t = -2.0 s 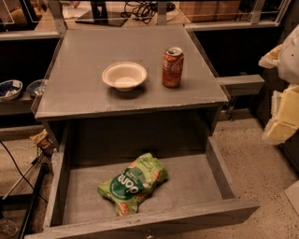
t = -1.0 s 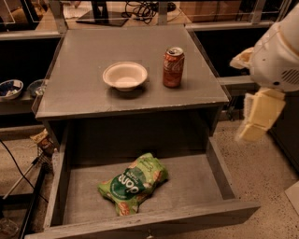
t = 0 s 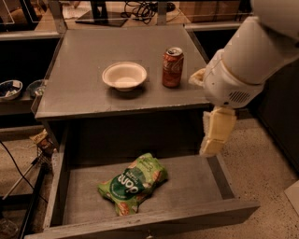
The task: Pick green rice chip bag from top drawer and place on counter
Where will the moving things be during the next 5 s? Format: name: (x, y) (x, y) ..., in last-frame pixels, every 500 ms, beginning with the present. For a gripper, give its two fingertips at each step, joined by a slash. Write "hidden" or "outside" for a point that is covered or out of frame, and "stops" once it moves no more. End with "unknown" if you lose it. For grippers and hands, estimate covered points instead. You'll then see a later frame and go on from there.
robot gripper with yellow fingers: (206, 154)/(190, 81) (193, 156)/(174, 87) (184, 157)/(164, 89) (178, 158)/(157, 92) (171, 160)/(150, 94) (159, 162)/(137, 100) (154, 163)/(132, 104) (144, 174)/(121, 116) (139, 182)/(116, 126) (136, 189)/(115, 135) (134, 196)/(113, 143)

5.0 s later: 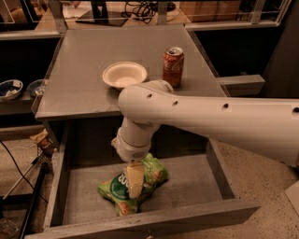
robot gripper with yellow fingers: (134, 196)/(113, 143) (137, 199)/(117, 148) (141, 202)/(121, 152) (143, 204)/(123, 156) (139, 205)/(119, 157) (135, 207)/(118, 165) (131, 201)/(122, 174) (131, 201)/(123, 177) (130, 200)/(123, 178) (131, 199)/(124, 179) (135, 196)/(128, 178)

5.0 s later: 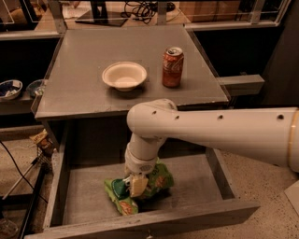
green rice chip bag: (138, 186) (140, 182) (138, 174) (135, 168) (132, 163) (128, 157) (121, 151) (100, 138) (94, 131) (88, 124) (80, 117)
robot gripper with yellow fingers: (135, 196)/(128, 178) (136, 191)/(129, 174) (135, 183)/(127, 166) (132, 177)/(124, 159) (130, 172)/(121, 154) (126, 166)/(116, 148) (120, 161)/(109, 142) (103, 147)/(89, 129) (98, 141)/(84, 122) (93, 134)/(78, 115) (85, 125)/(71, 106)

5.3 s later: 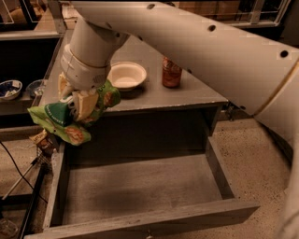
green rice chip bag: (75, 112) (67, 96) (67, 94) (67, 87) (66, 84) (61, 79) (59, 78) (60, 79) (59, 79) (59, 79) (58, 81)
robot gripper with yellow fingers: (80, 120)/(65, 100) (73, 104)/(56, 85) (74, 101)/(56, 82) (73, 94)/(56, 76) (71, 92)/(55, 74) (67, 86)/(50, 69) (66, 84)/(50, 67) (67, 84)/(51, 68) (67, 84)/(51, 69) (66, 84)/(50, 69) (66, 85)/(48, 68)

